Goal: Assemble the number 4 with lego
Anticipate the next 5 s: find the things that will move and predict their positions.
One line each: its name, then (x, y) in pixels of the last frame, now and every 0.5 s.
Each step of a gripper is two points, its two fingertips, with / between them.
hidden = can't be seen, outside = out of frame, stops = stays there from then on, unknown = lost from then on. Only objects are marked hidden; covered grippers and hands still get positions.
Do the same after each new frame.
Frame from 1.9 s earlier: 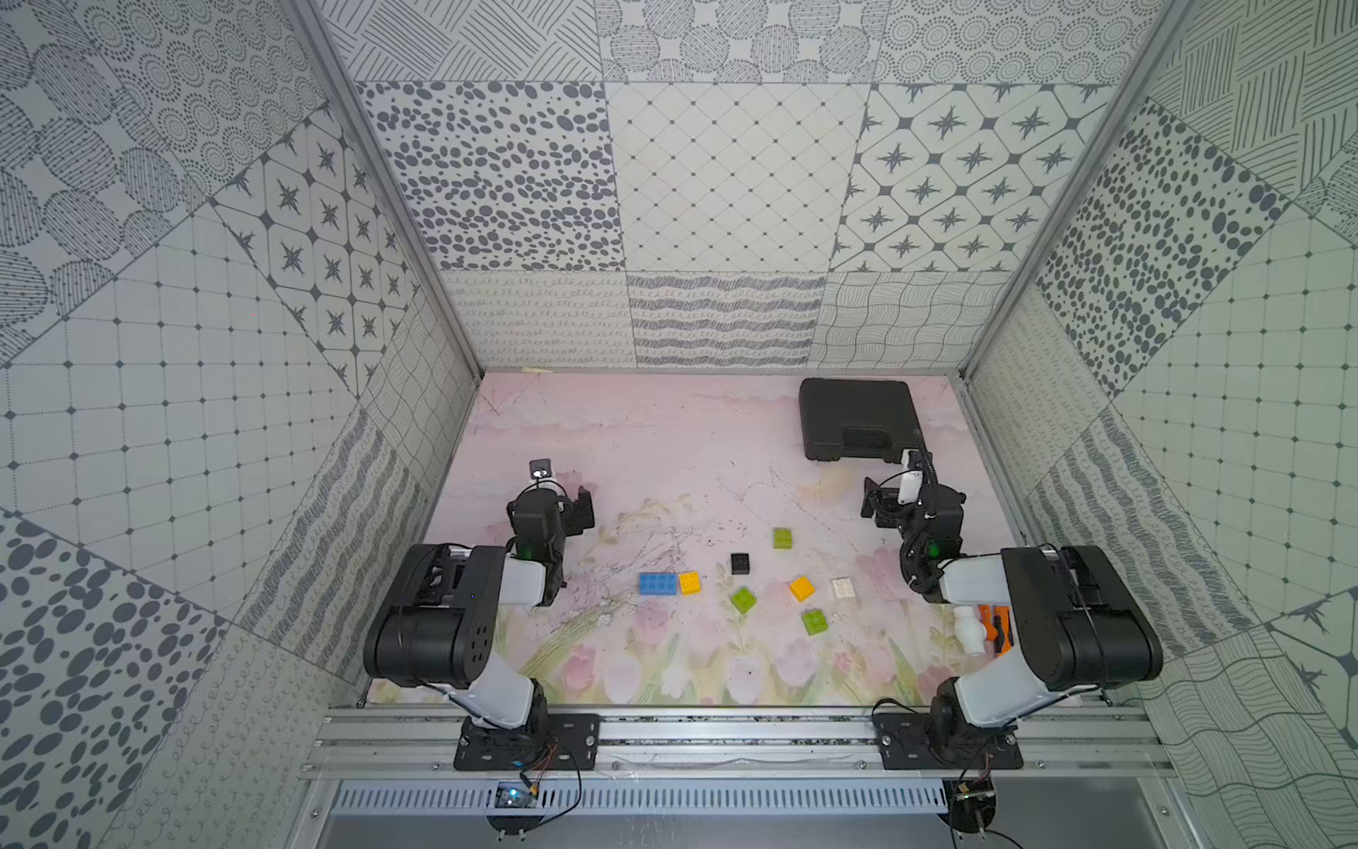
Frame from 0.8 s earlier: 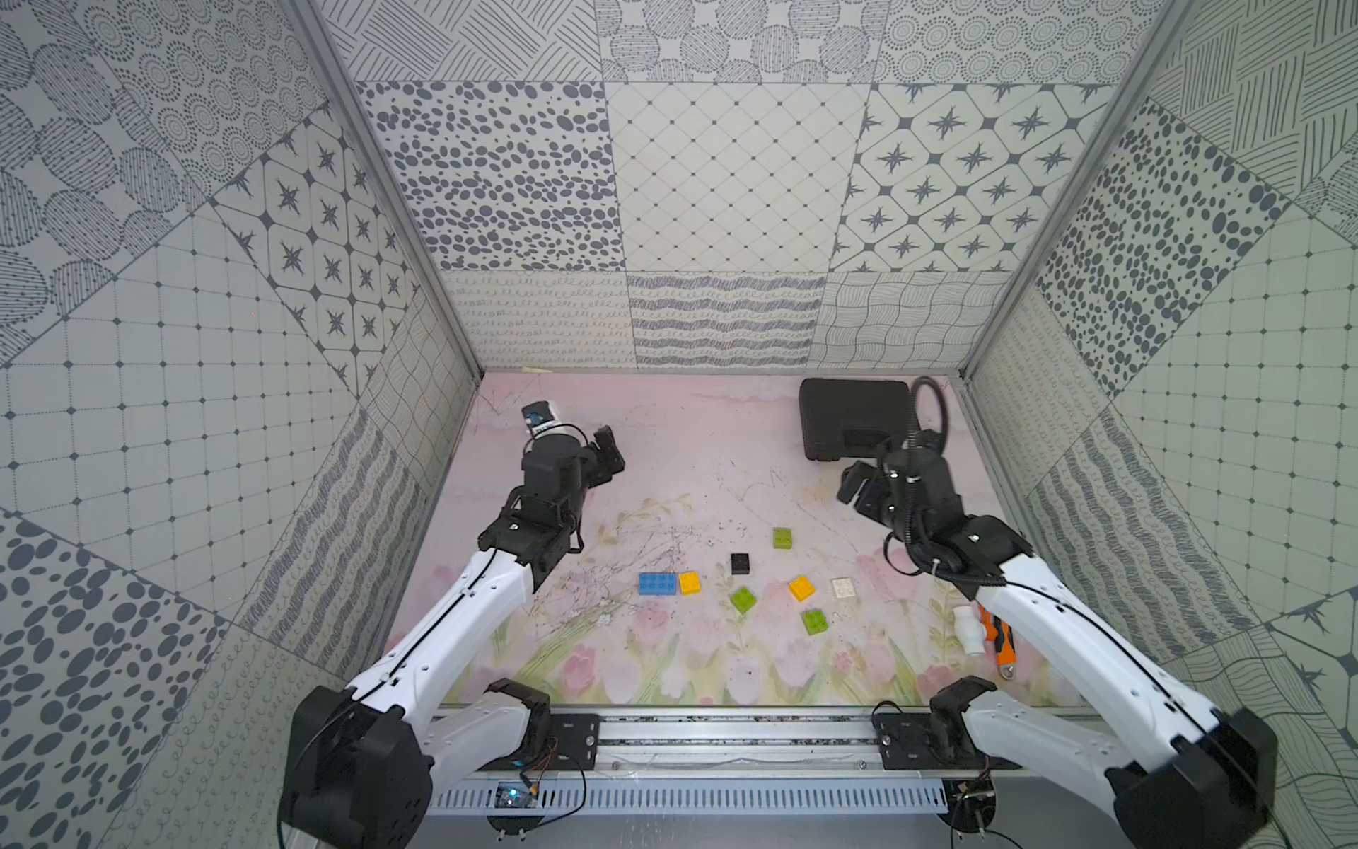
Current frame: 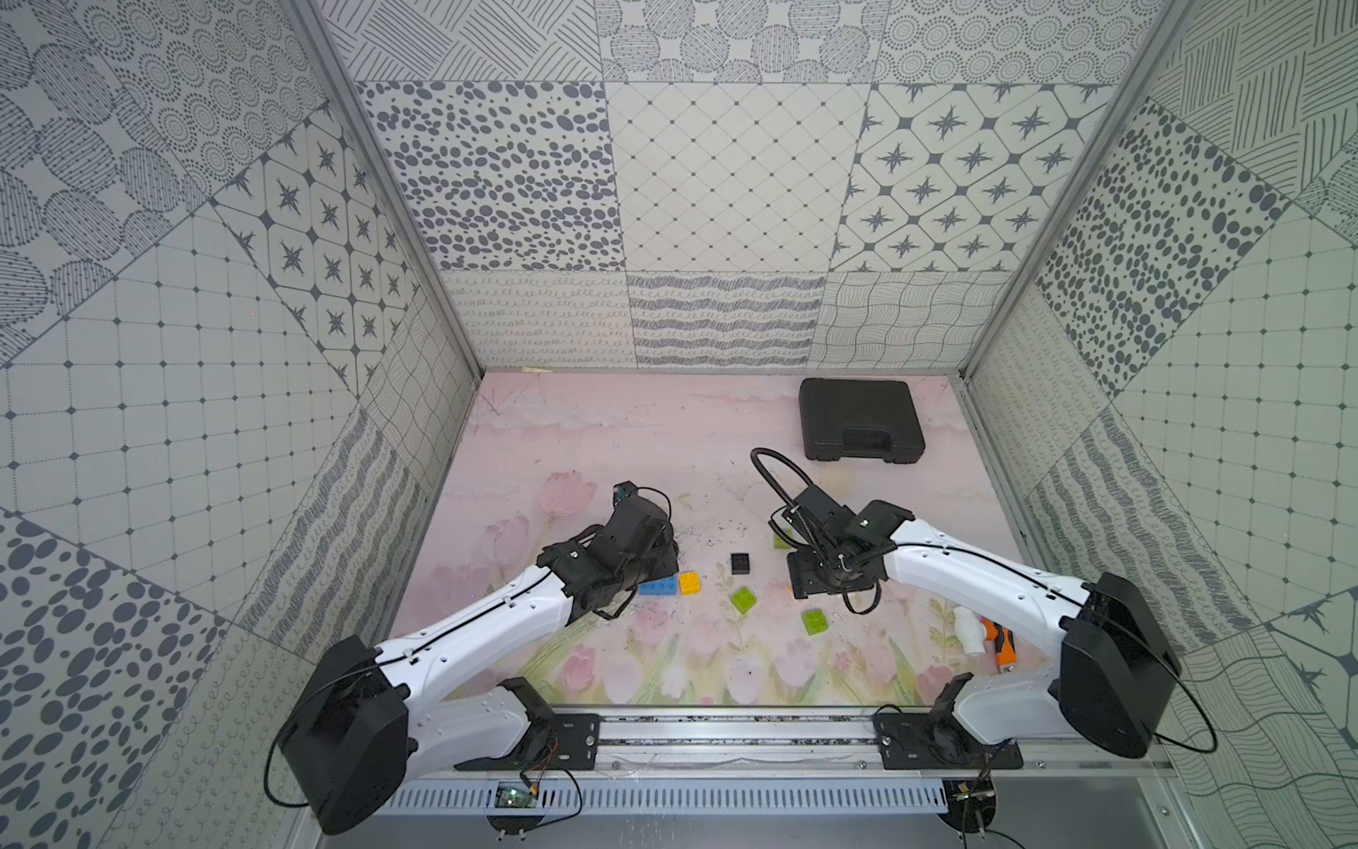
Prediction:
green square lego brick: (781, 539) (781, 539) hidden hidden hidden hidden hidden hidden hidden (734, 554) (734, 554)
robot's left gripper: (651, 552)/(675, 545) (641, 563)/(661, 555) (636, 574)/(655, 565) (639, 577)/(656, 569) (645, 577)/(661, 570) stops
robot's right gripper: (796, 584)/(838, 579) (760, 536)/(794, 534) (764, 539)/(794, 537) (773, 537)/(790, 535) (740, 554)/(758, 553) (734, 560)/(752, 559) (731, 557)/(748, 557) (726, 554)/(743, 553) (726, 557)/(743, 553) (719, 551)/(763, 542) (783, 581)/(829, 573)

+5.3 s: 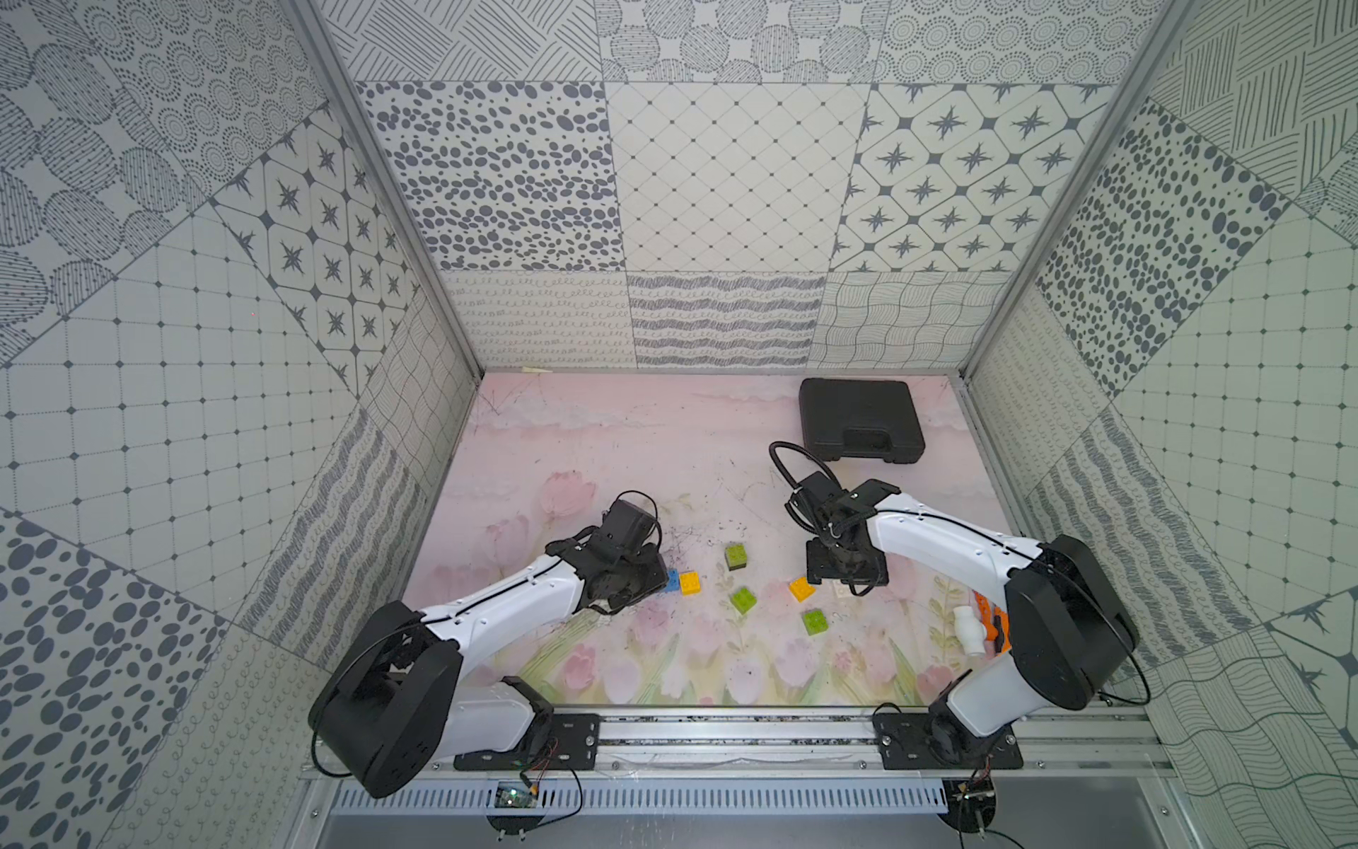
white square lego brick: (842, 588) hidden hidden hidden hidden hidden hidden hidden hidden (802, 573) hidden
robot's left gripper: (654, 582)/(665, 576) (668, 581)/(676, 577) (672, 583)/(678, 580) (669, 585)/(675, 582) (672, 585)/(677, 582) (675, 583)/(679, 580) (673, 584)/(677, 582) (673, 583)/(677, 581) (672, 581)/(677, 578) (699, 597)/(706, 594) (740, 606)/(742, 605)
robot's right gripper: (819, 578)/(864, 579) (828, 592)/(853, 592) (801, 589)/(821, 586) (769, 602)/(787, 597) (778, 577)/(796, 573) (799, 578)/(817, 572) (795, 589)/(812, 582) (795, 588)/(812, 582) (787, 580)/(819, 577) (792, 595)/(840, 590) (803, 617)/(830, 614)

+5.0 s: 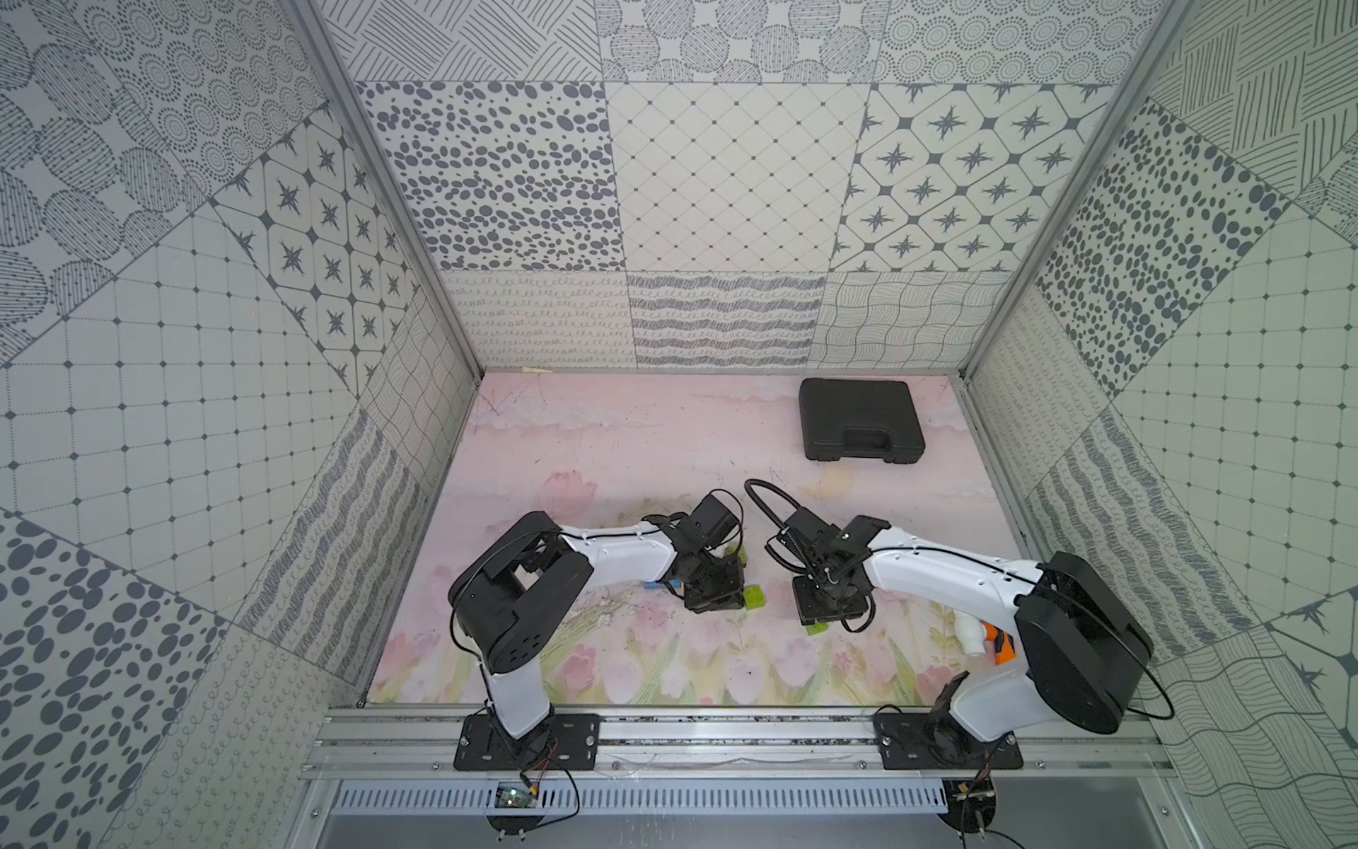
robot's left gripper: (740, 606)/(742, 605) (741, 601)/(746, 600) (712, 585)/(713, 585) (681, 579)/(681, 579) (675, 583)/(675, 583) (674, 583)/(675, 583) (673, 581)/(674, 581) (665, 576)/(668, 575) (636, 578)/(639, 576) stops
robot's right gripper: (803, 617)/(830, 614) (808, 620)/(825, 618) (753, 571)/(770, 568) (745, 580)/(763, 577) (747, 586)/(765, 583) (748, 592)/(765, 589) (745, 592)/(763, 588) (744, 606)/(769, 601) (749, 602)/(766, 598) (705, 586)/(724, 582) (683, 617)/(702, 613)

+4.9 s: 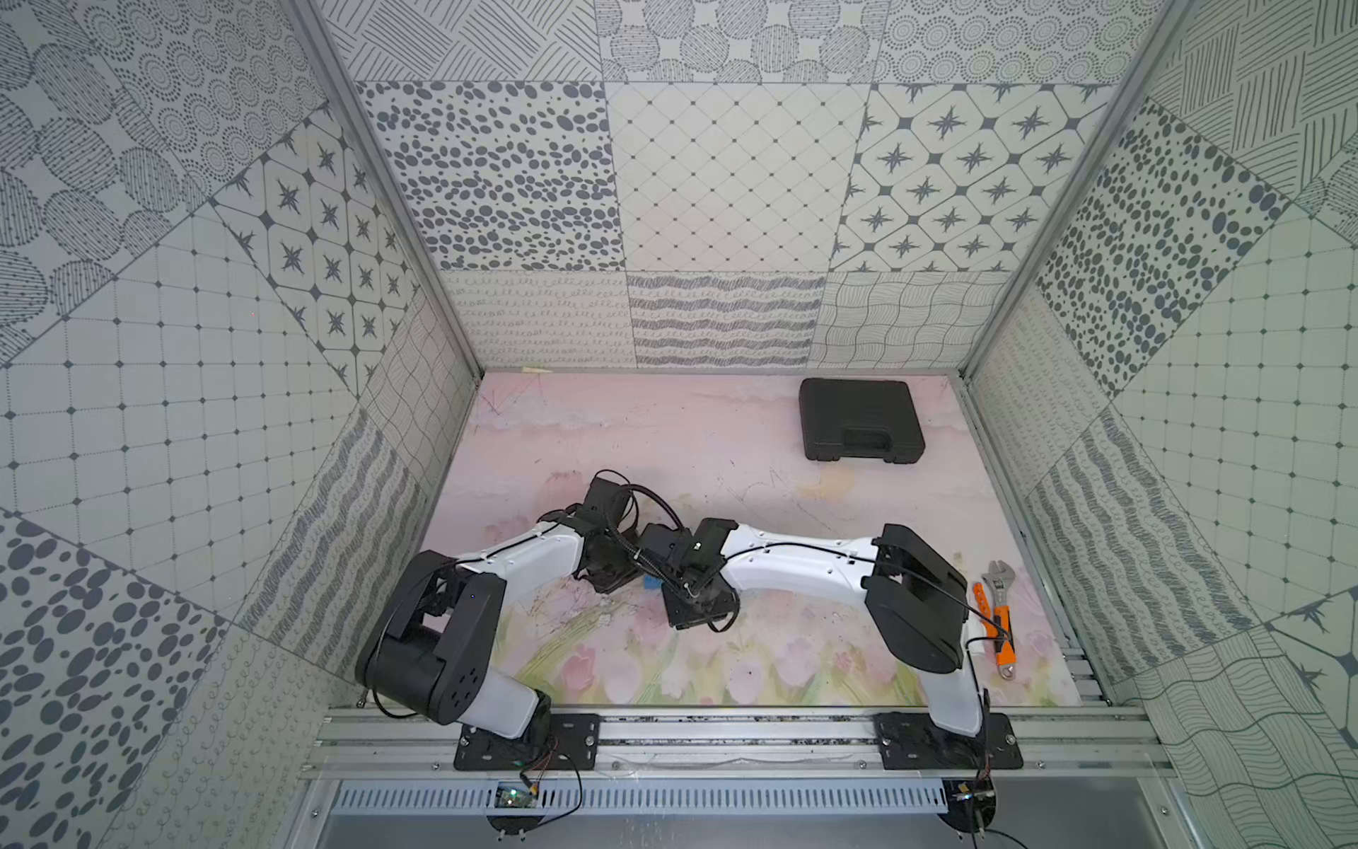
robot's right gripper: (683, 619)/(701, 615) (684, 604)/(703, 601) (689, 598)/(707, 595) (680, 572)/(699, 569) (683, 574)/(701, 571) (679, 577)/(697, 575) (672, 578)/(710, 572) (691, 600)/(735, 589) (683, 634)/(724, 621) (696, 626)/(714, 620) (782, 689)/(800, 678)

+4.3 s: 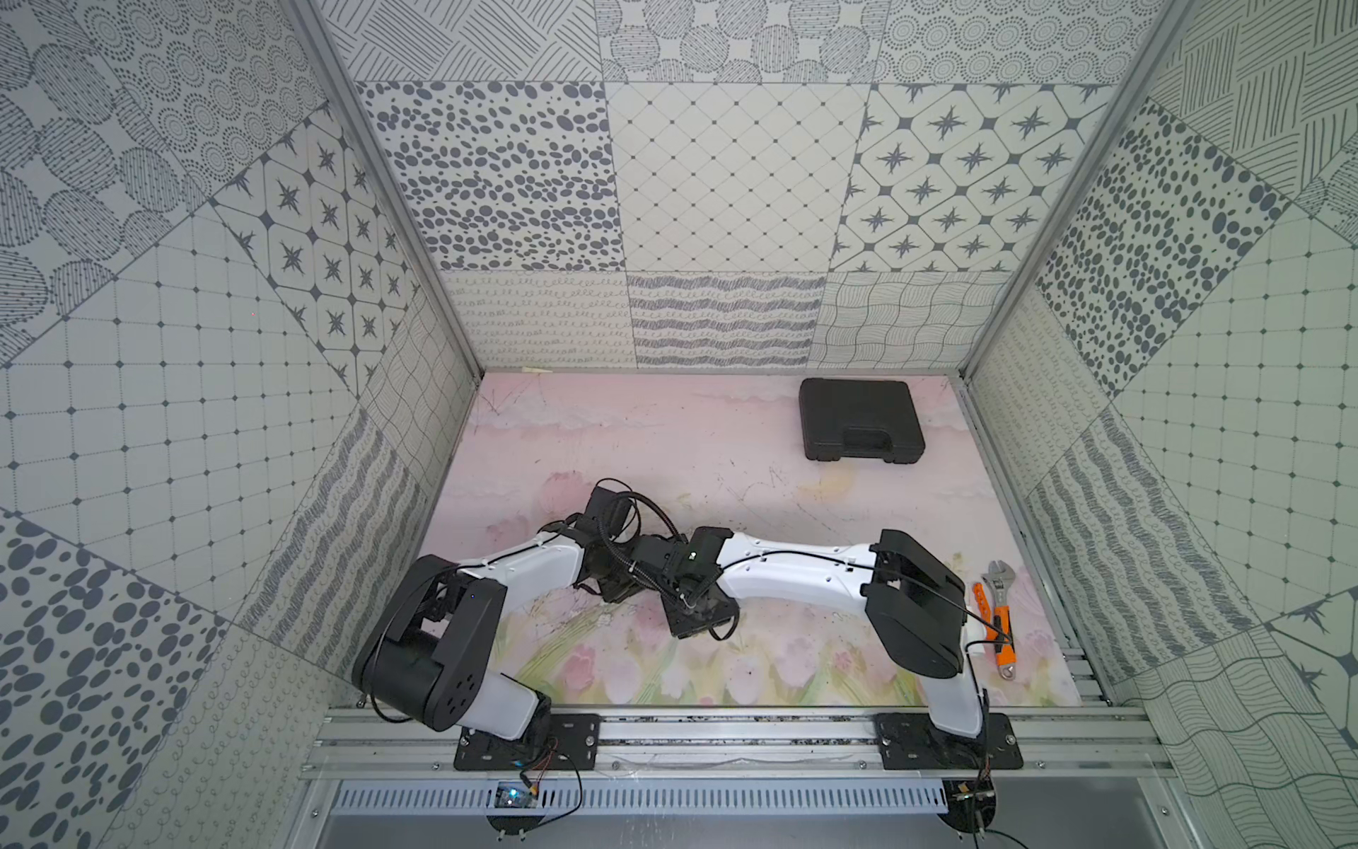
robot's left gripper: (656, 581)/(657, 579) (649, 582)/(652, 580) (648, 583)/(650, 581) (648, 583)/(650, 581) (649, 583)/(656, 579) (722, 605)/(745, 605) (754, 640)/(777, 644) (753, 640)/(779, 645) (751, 647)/(777, 652) stops
robot's right gripper: (685, 626)/(706, 618) (746, 655)/(765, 645) (784, 673)/(802, 664) (768, 651)/(796, 638) (766, 616)/(813, 600) (813, 598)/(865, 610) (829, 626)/(879, 645) (824, 622)/(874, 642) (823, 624)/(872, 643) (823, 625)/(872, 644) (798, 629)/(844, 647)

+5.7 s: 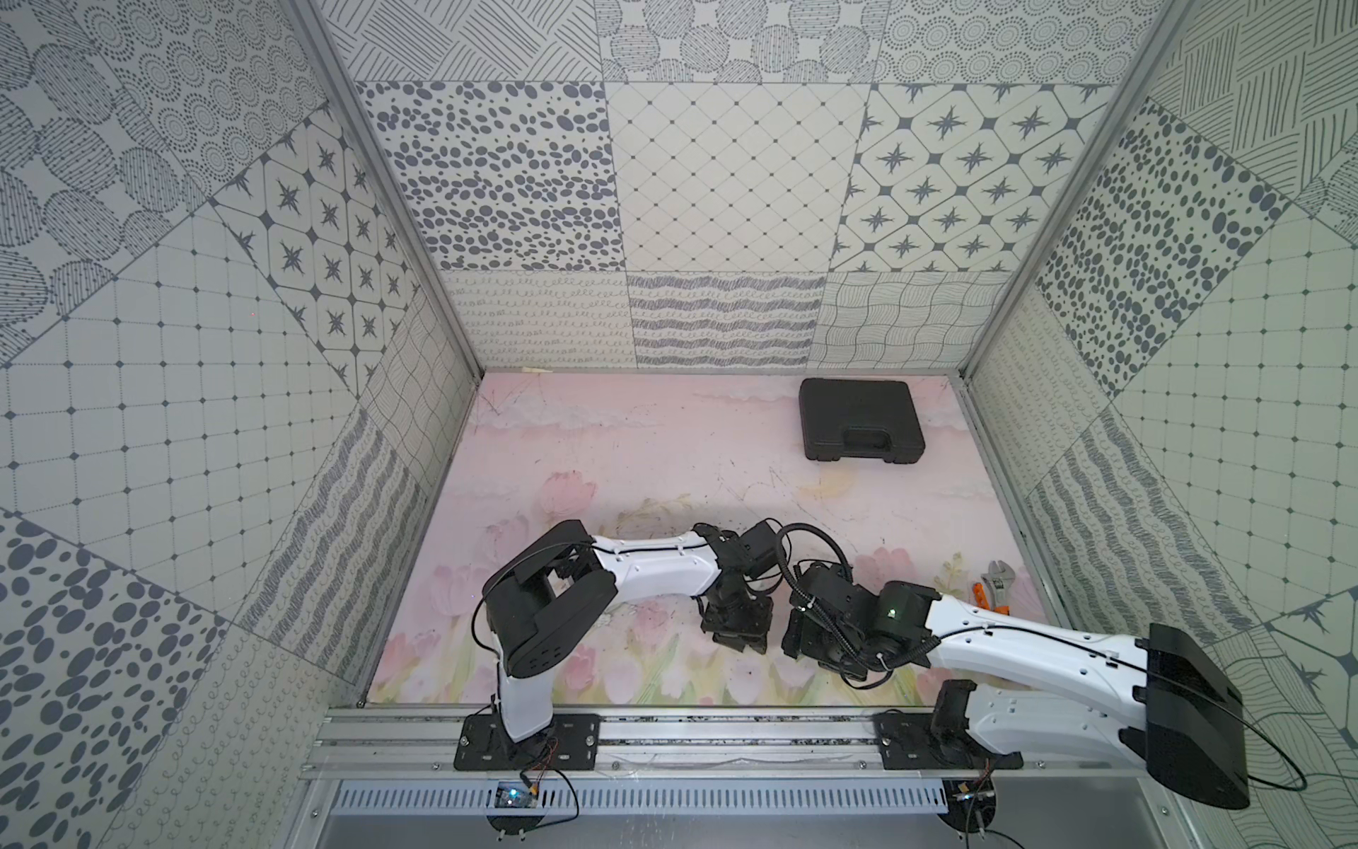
robot's left gripper: (744, 648)/(764, 651) (708, 622)/(726, 622) (648, 569)/(661, 564) (630, 576)/(640, 572) (628, 580)/(637, 576) (640, 579)/(647, 575) (653, 572)/(659, 569) (661, 570)/(666, 566) stops
robot's right gripper: (783, 644)/(826, 660) (780, 631)/(827, 626) (776, 641)/(811, 631) (781, 647)/(810, 637) (786, 650)/(807, 642) (737, 591)/(757, 585) (693, 570)/(713, 568) stops

